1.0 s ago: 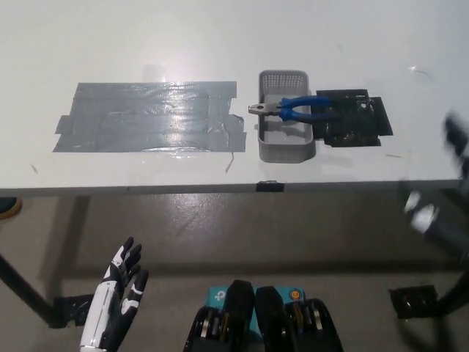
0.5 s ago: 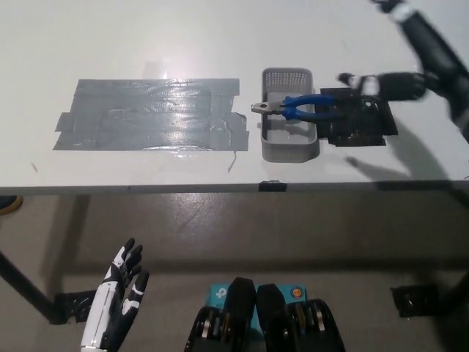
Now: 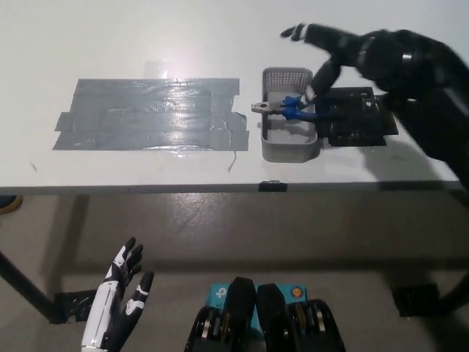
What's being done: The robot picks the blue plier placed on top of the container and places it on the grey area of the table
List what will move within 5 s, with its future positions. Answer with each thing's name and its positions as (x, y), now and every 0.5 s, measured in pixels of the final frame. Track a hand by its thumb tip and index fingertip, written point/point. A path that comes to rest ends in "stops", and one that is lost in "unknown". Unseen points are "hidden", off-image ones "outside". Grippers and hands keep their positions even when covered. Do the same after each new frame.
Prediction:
blue-handled pliers: (299, 108) (299, 108) (299, 108) (302, 110) (303, 110) (309, 86) (292, 33) (191, 78) (174, 109) (196, 145) (196, 145)
left robot hand: (150, 273)/(133, 238) (153, 272)/(133, 235) (146, 268)/(136, 230) (145, 263)/(136, 225) (144, 259)/(136, 221) (142, 256)/(134, 218) (140, 256)/(134, 218) (142, 261)/(137, 223) (155, 269)/(143, 229) (167, 273)/(147, 232) (172, 260)/(152, 220)
right robot hand: (299, 106)/(281, 34) (292, 136)/(275, 77) (294, 137)/(278, 78) (299, 139)/(282, 85) (295, 134)/(284, 90) (299, 104)/(294, 65) (285, 50)/(276, 14) (184, 94)/(173, 60) (164, 125)/(155, 89) (185, 120)/(182, 61) (213, 0)/(238, 0)

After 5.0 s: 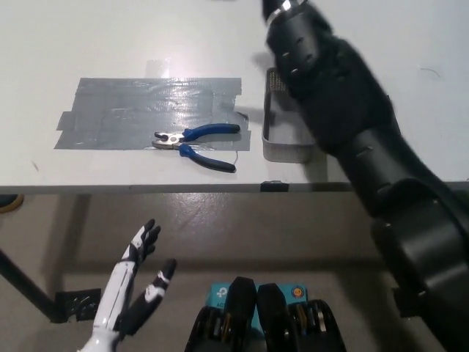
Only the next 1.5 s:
left robot hand: (172, 260)/(152, 220) (156, 224)/(152, 186) (150, 199)/(151, 162) (122, 233)/(124, 198)
right robot hand: (213, 0)/(238, 0) (273, 42)/(341, 0) (328, 163)/(398, 79) (336, 249)/(388, 169)

